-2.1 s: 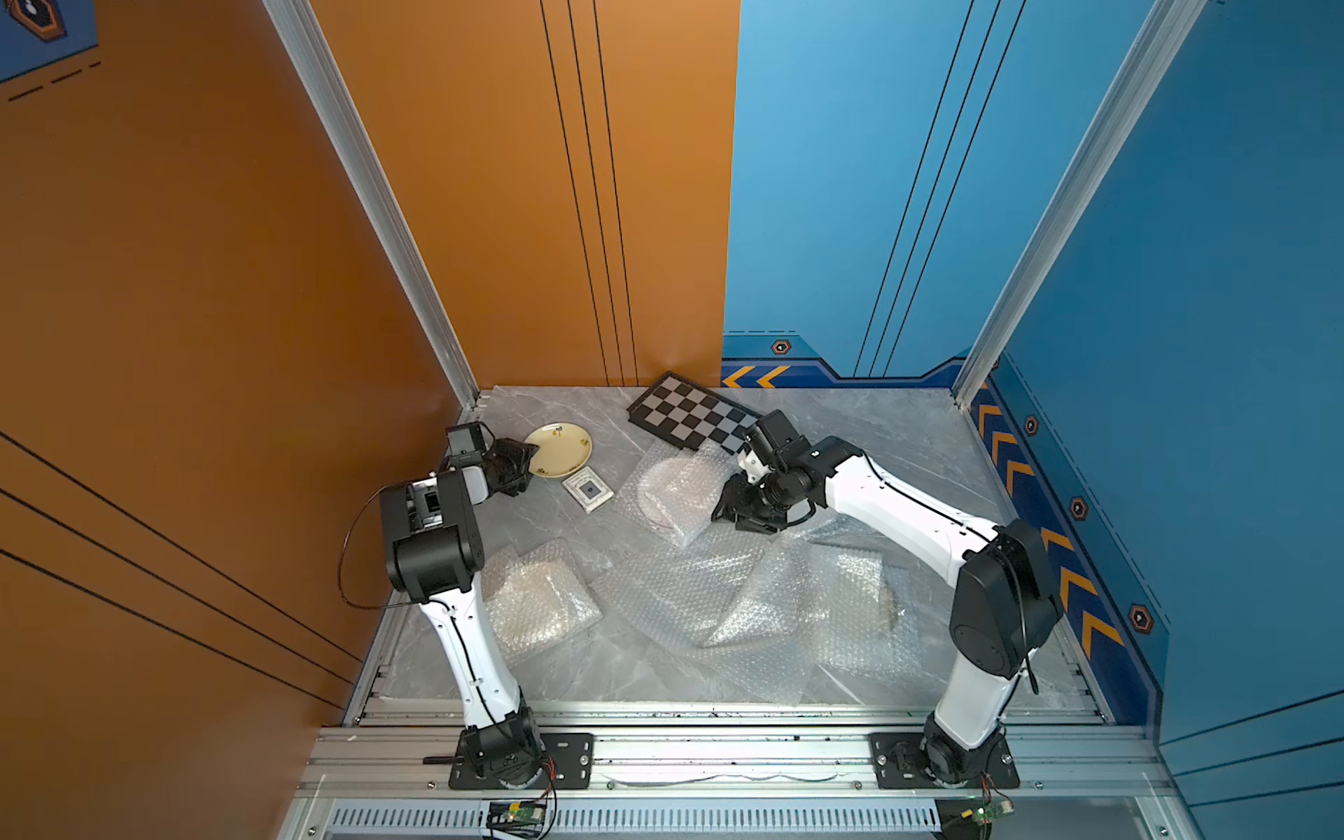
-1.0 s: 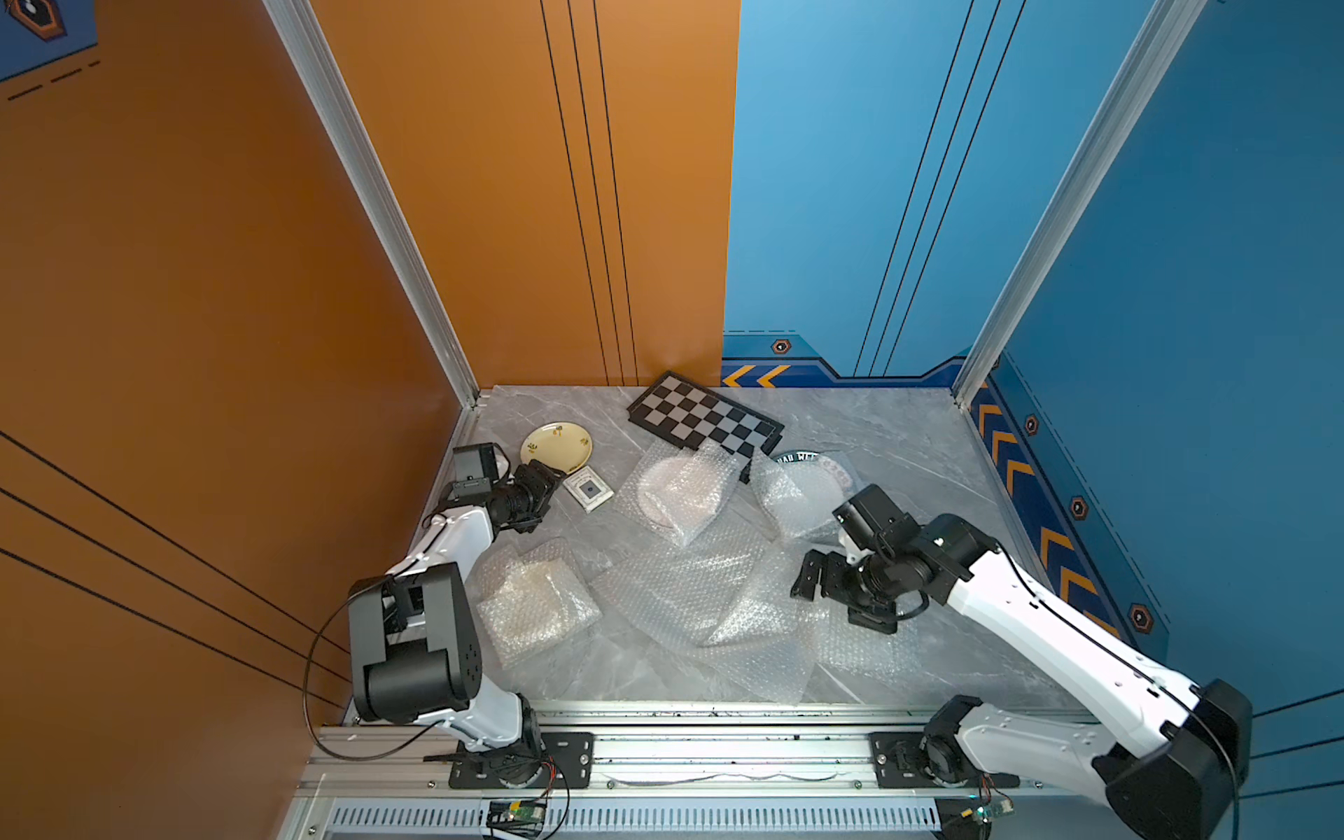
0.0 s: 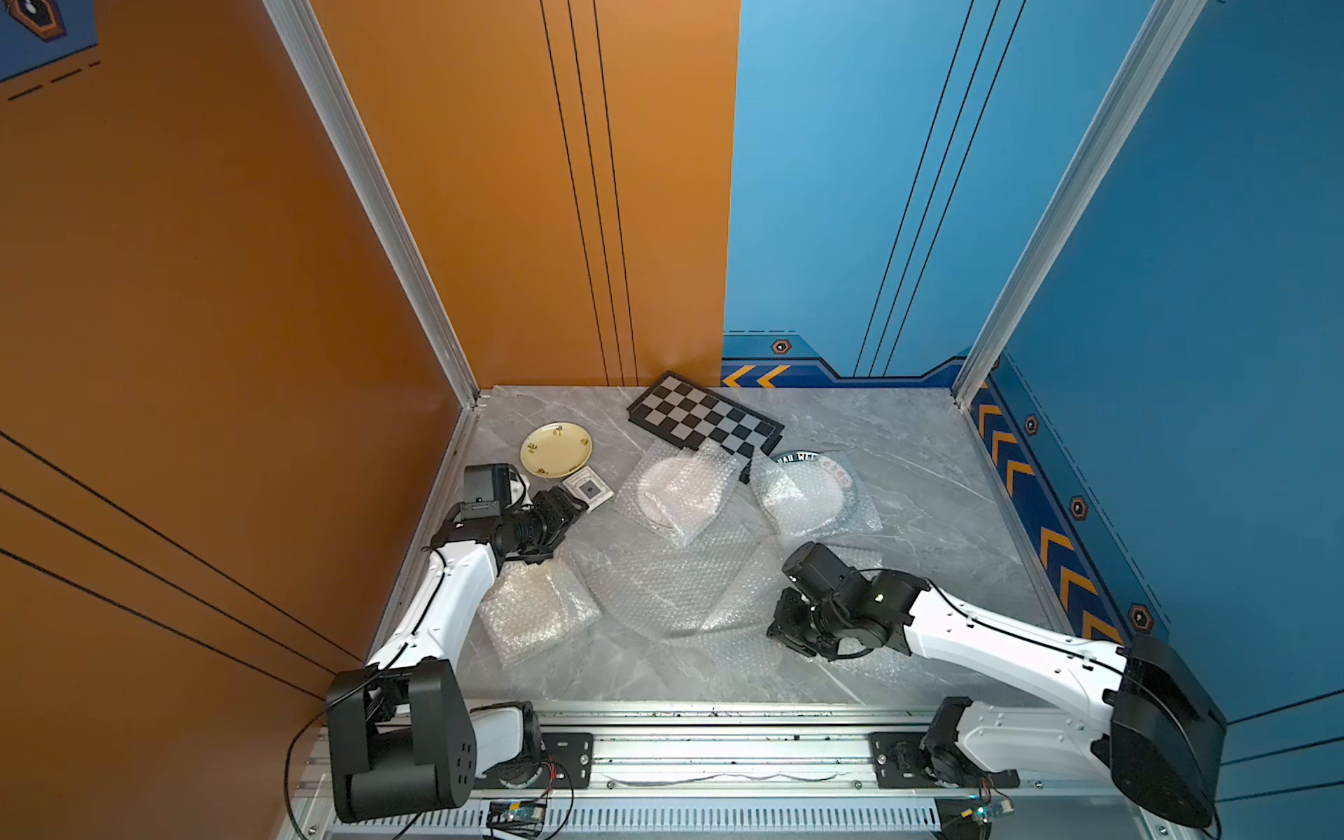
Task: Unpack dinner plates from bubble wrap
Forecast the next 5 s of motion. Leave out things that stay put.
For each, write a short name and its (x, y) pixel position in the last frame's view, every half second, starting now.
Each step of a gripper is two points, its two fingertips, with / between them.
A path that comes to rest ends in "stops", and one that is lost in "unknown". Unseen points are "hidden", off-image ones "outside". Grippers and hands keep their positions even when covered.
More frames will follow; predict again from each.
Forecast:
large clear bubble wrap sheet: (703, 590) (770, 536) (832, 466) (895, 349) (899, 404) (908, 432) (920, 441) (932, 447) stops
robot's left gripper: (564, 534)/(586, 506) (565, 533)/(587, 504) (567, 533)/(589, 505) (576, 553)/(598, 524) (583, 556)/(607, 528) (588, 553)/(612, 526) (588, 551)/(612, 524) (584, 523)/(611, 499) (637, 538)/(668, 523) (649, 565)/(679, 550) (652, 568)/(682, 553)
robot's right gripper: (768, 634)/(776, 638) (802, 582)/(803, 583) (845, 410)/(846, 411) (940, 301)/(940, 302) (944, 443)/(944, 444) (954, 462)/(956, 467) (954, 455)/(974, 491) (945, 468)/(978, 505) (867, 545)/(908, 572) (856, 584)/(895, 610) (849, 555)/(888, 574)

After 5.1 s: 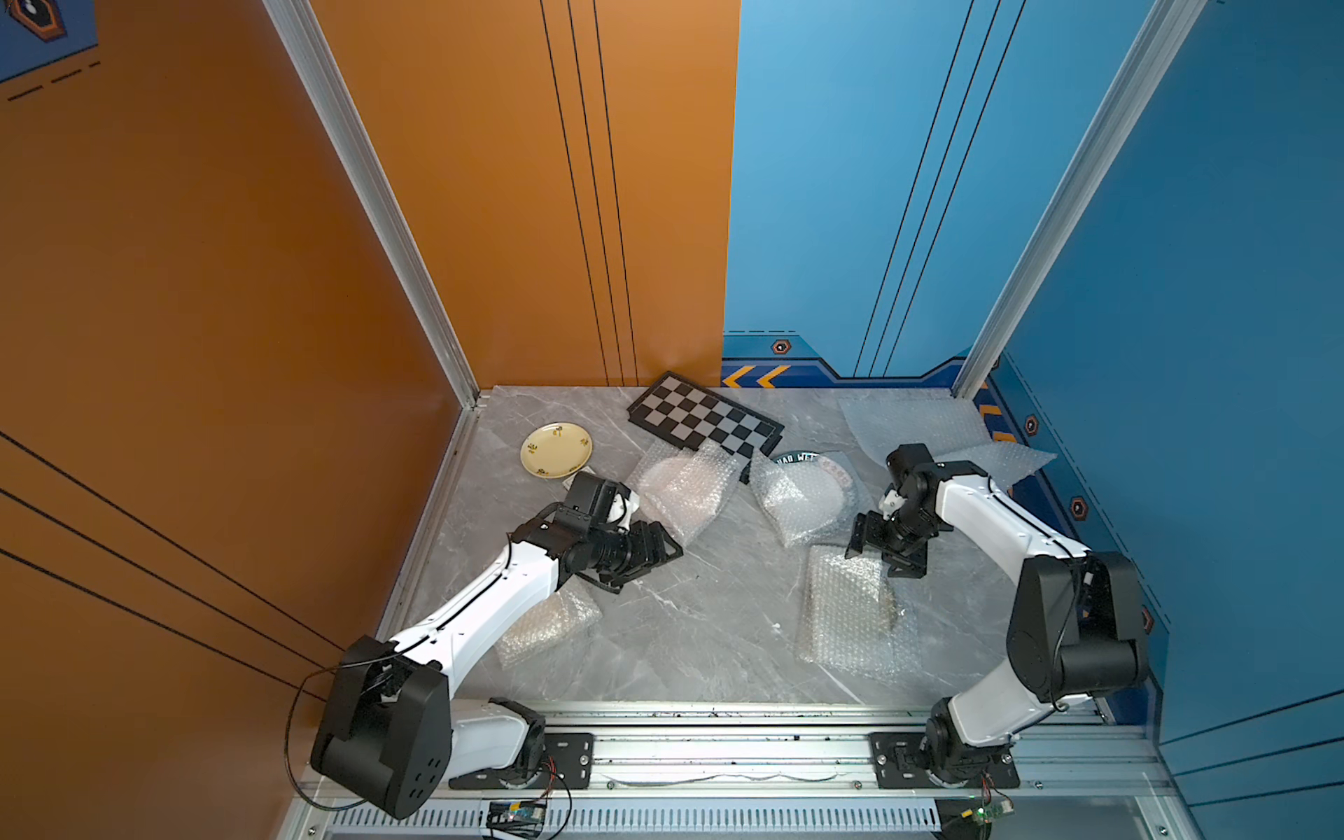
clear bubble wrap sheet: (855, 611) (853, 611) (845, 606) (806, 616) (785, 624) stops
yellow patterned plate: (859, 609) (855, 609) (846, 602) (802, 612) (781, 615) stops
robot's left gripper: (652, 568)/(682, 553) (652, 568)/(682, 552) (653, 568)/(683, 552) (672, 574)/(704, 561) (707, 577)/(740, 569) (720, 570)/(753, 562) (726, 576)/(759, 570) stops
robot's right gripper: (847, 556)/(886, 573) (833, 563)/(866, 573) (825, 565)/(827, 566) (794, 571)/(795, 571) (816, 558)/(841, 576) (850, 629)/(873, 645) (835, 615)/(855, 630) (827, 619)/(842, 630) (827, 619)/(838, 627) (823, 608)/(826, 611) (811, 607)/(831, 621)

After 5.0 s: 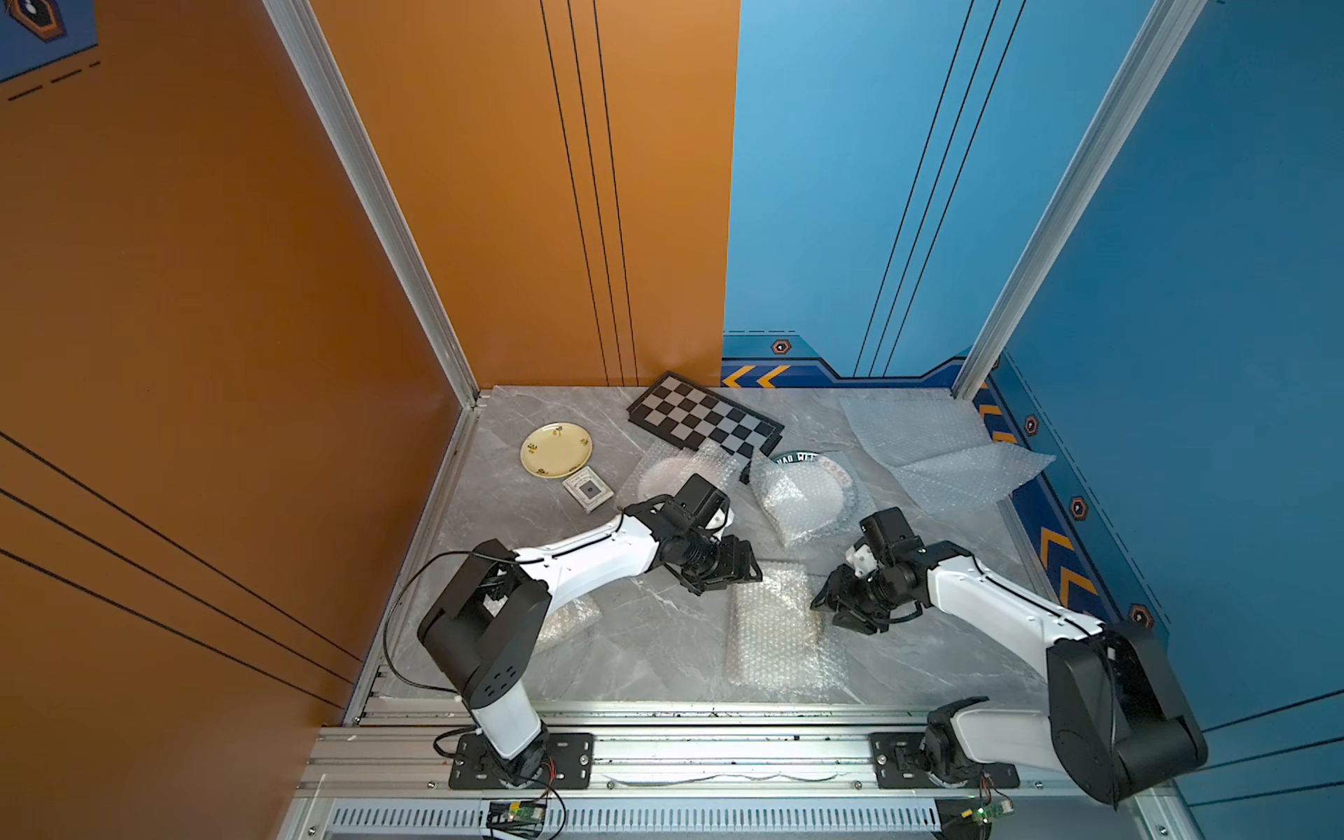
clear bubble wrap sheet: (783, 624) (771, 626) (769, 627) (767, 628) (766, 628) (761, 625) (750, 618) stops
yellow patterned plate: (779, 615) (769, 615) (767, 616) (765, 617) (764, 617) (761, 614) hidden hidden hidden (743, 607) (743, 607)
robot's left gripper: (729, 585)/(762, 578) (740, 572)/(772, 565) (776, 561)/(810, 560) (761, 566)/(799, 573) (700, 566)/(739, 573) (707, 589)/(746, 603) (737, 608)/(779, 633) (724, 621)/(760, 654) (722, 619)/(737, 634) (727, 619)/(728, 620) (734, 616)/(735, 616)
robot's right gripper: (812, 607)/(832, 621) (806, 611)/(813, 614) (799, 615)/(802, 616) (797, 603)/(812, 611) (772, 594)/(785, 599) (761, 583)/(762, 583) (751, 570)/(752, 570) (752, 568)/(752, 568) (750, 567)/(751, 567) (784, 557)/(802, 582) (771, 626)/(771, 627)

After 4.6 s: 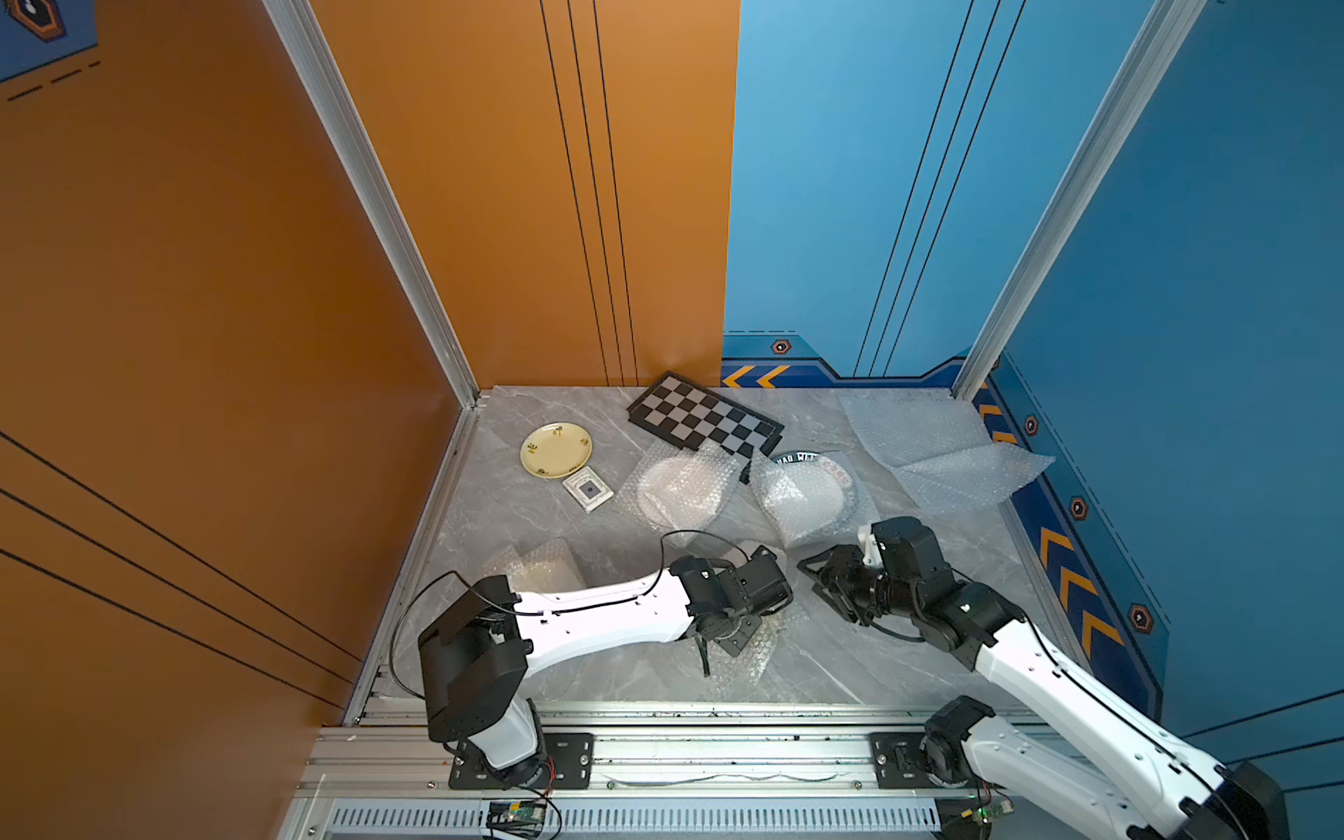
robot's left gripper: (727, 617)/(728, 617) (736, 618)/(737, 619) (736, 613)/(737, 614) (732, 578)/(733, 578) (676, 592)/(677, 591) (625, 600)/(650, 593) (590, 569)/(631, 554) (567, 589)/(608, 568) stops
robot's right gripper: (798, 566)/(812, 587) (763, 634)/(763, 634) (765, 640)/(766, 640) (785, 650)/(786, 650) (779, 614)/(790, 623) (773, 605)/(796, 619) (731, 606)/(764, 592) (686, 669)/(712, 632) (670, 673)/(694, 634) (676, 651)/(695, 619) (695, 618)/(696, 618)

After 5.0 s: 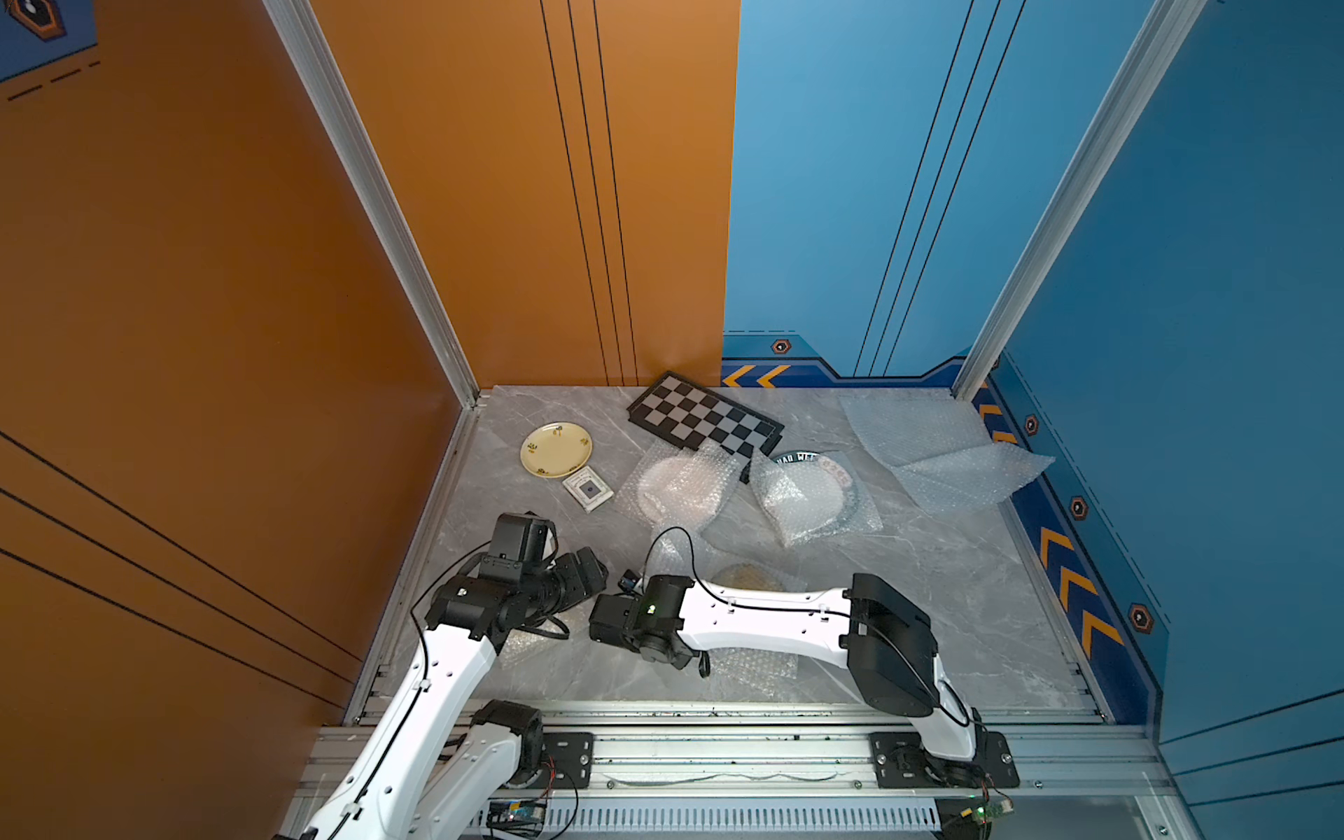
clear bubble wrap sheet: (716, 609) (718, 605) (722, 598) (726, 578) (727, 574) (726, 576) (725, 573) (726, 553) (720, 545) stops
yellow patterned plate: (746, 605) (746, 605) (743, 607) (740, 602) (737, 596) (737, 596) (736, 597) (729, 598) (720, 595) stops
robot's left gripper: (562, 597)/(606, 572) (562, 591)/(607, 568) (558, 580)/(607, 562) (563, 566)/(613, 553) (606, 565)/(656, 550) (625, 582)/(666, 563) (665, 567)/(666, 566) (645, 585)/(646, 585) (634, 594)/(635, 594) stops
robot's right gripper: (695, 618)/(696, 618) (695, 606)/(696, 605) (697, 582)/(697, 582) (722, 529)/(723, 529) (715, 520)/(716, 519) (712, 525)/(712, 524) (714, 530)/(714, 530) (755, 483)/(756, 482) (739, 482)/(771, 469) (771, 525)/(825, 520) (758, 560)/(803, 562)

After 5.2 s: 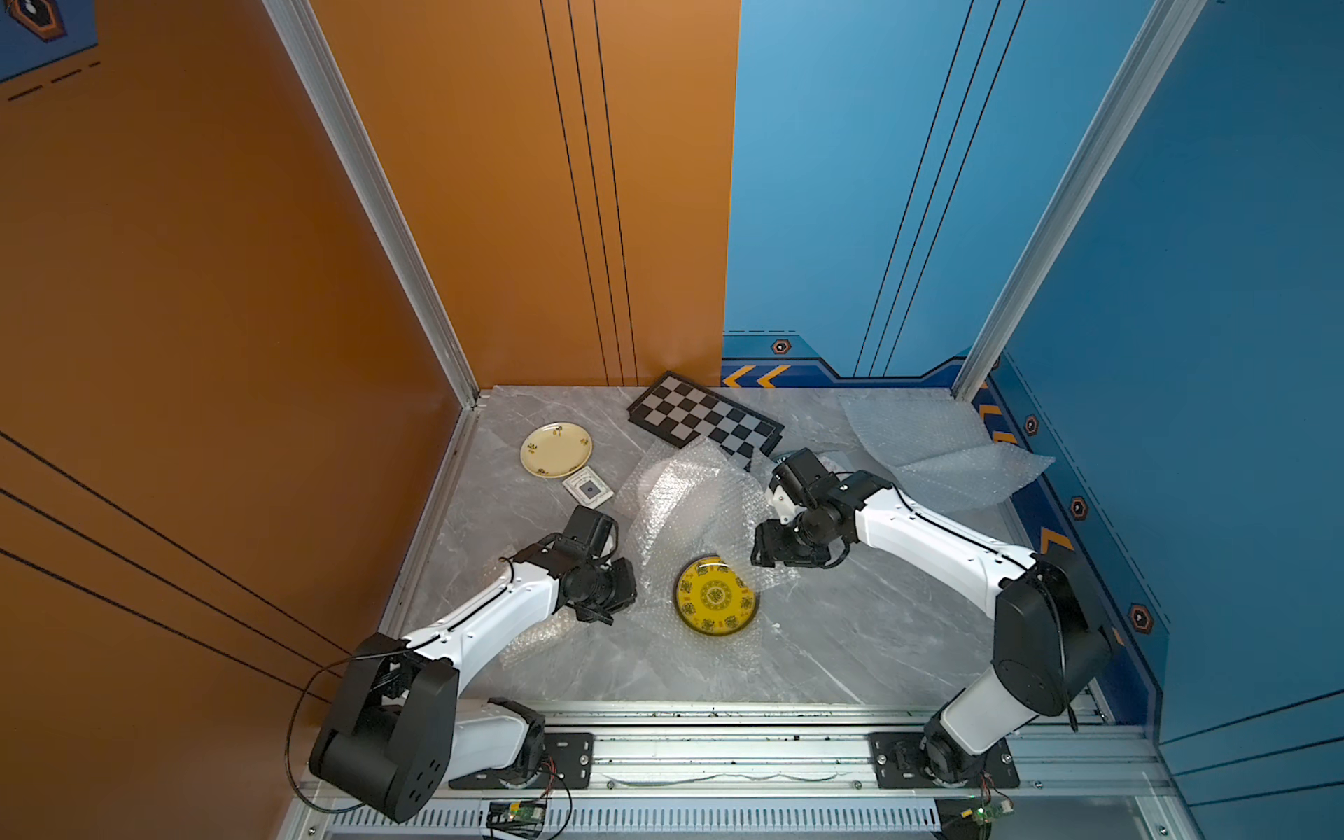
clear bubble wrap sheet: (712, 538) (710, 533) (714, 537) (727, 558) (733, 564) (746, 552) (761, 551) (771, 557) (764, 557) (755, 554) (752, 554)
robot's left gripper: (632, 600)/(633, 599) (614, 605)/(635, 595) (625, 623)/(659, 609) (663, 604)/(670, 601) (684, 597)/(685, 597) (683, 601)/(683, 601) (681, 602)/(681, 602) (678, 604)/(679, 604) (656, 590)/(681, 589) (653, 581)/(676, 574) (666, 603)/(684, 593)
robot's right gripper: (753, 561)/(783, 561) (778, 538)/(780, 538) (762, 563)/(765, 563) (757, 607)/(760, 607) (757, 609)/(760, 609) (794, 583)/(796, 584) (851, 579)/(854, 581) (857, 575)/(891, 599) (849, 531)/(884, 551) (768, 595)/(795, 604) (751, 608)/(773, 616)

